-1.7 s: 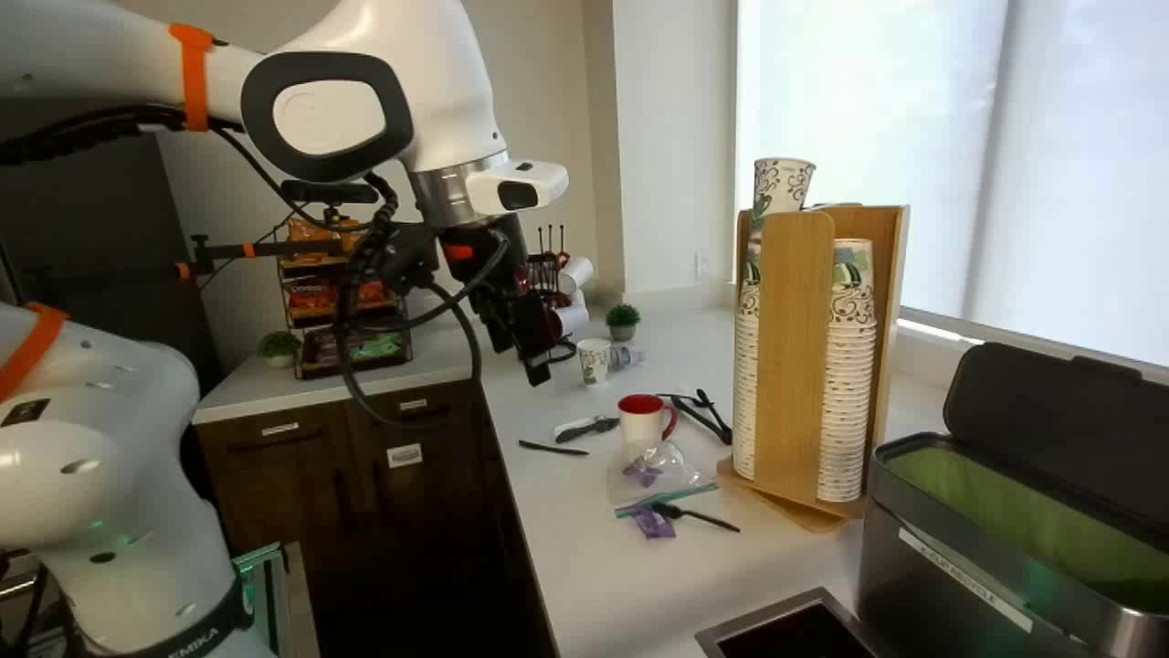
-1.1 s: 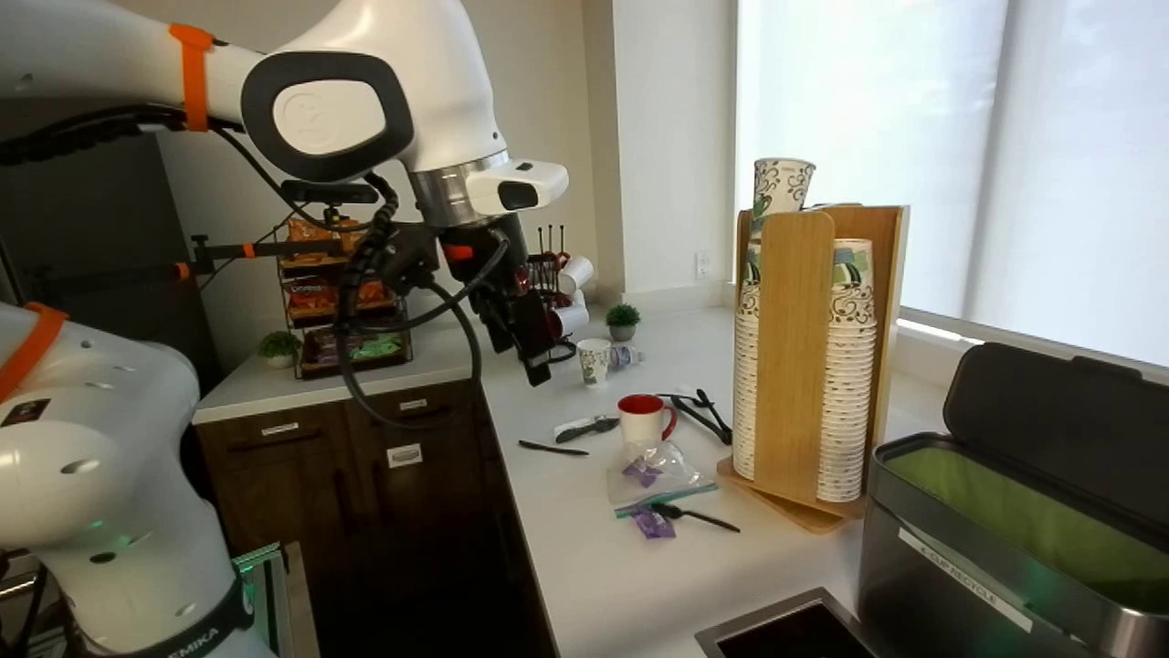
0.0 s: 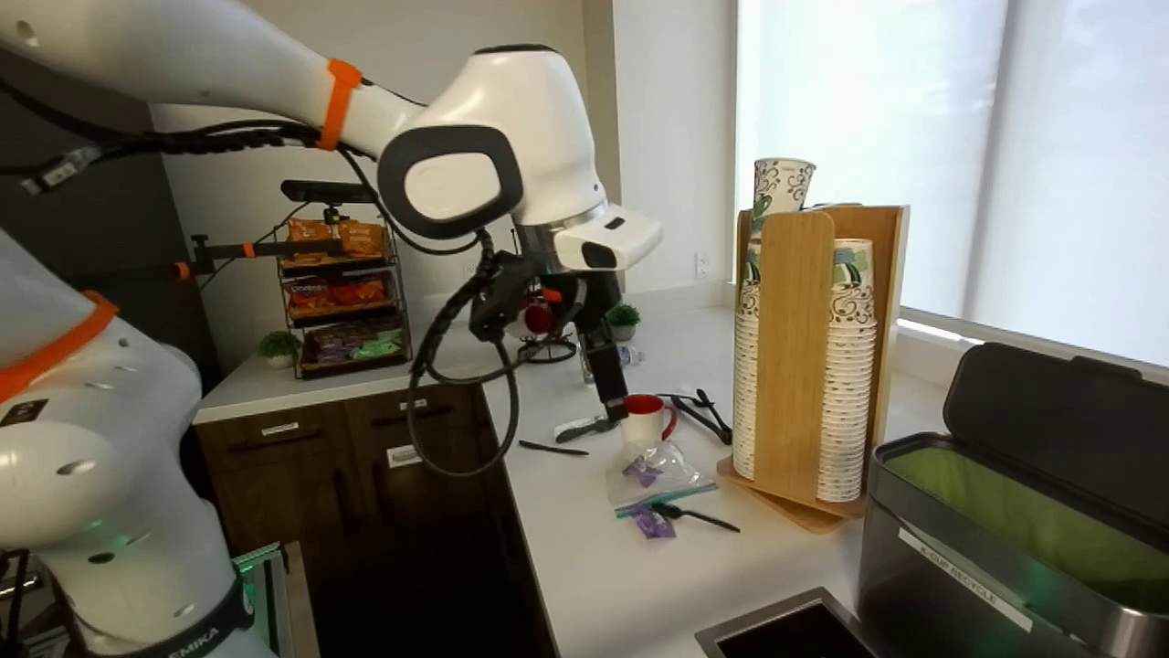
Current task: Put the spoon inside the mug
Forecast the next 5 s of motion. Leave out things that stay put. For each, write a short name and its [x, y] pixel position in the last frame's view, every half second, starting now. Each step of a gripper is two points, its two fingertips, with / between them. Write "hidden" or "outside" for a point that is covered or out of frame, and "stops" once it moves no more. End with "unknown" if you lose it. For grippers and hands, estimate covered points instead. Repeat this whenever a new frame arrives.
gripper: [618, 417]/[603, 374] [678, 452]/[671, 408] [681, 448]/[681, 405] [684, 483]/[697, 455] [682, 493]/[694, 474] [694, 503]/[697, 475] [693, 501]/[697, 471] [704, 508]/[709, 473] [701, 519]/[708, 484] [701, 533]/[708, 499] [706, 533]/[711, 509]

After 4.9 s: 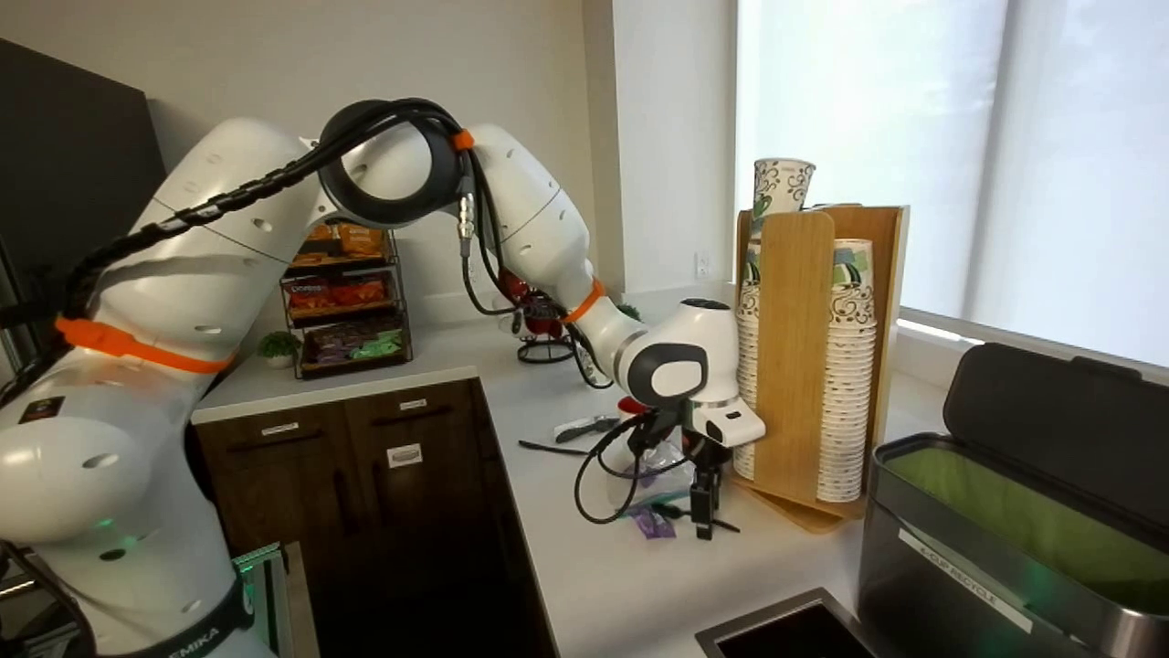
black plastic spoon: [694, 515] [694, 511] [694, 497] [694, 470] [694, 442] [688, 436] [681, 415] [668, 388] [657, 381] [653, 373] [644, 401]
gripper: [705, 537]/[711, 509] [709, 521]/[711, 512] [710, 510]/[711, 508] [715, 478]/[715, 477] [709, 441]/[709, 439] [702, 438]/[702, 436] [691, 414]/[691, 412] [678, 380]/[678, 379] [667, 372]/[666, 371] [661, 362]/[660, 362] [662, 363]/[658, 361]

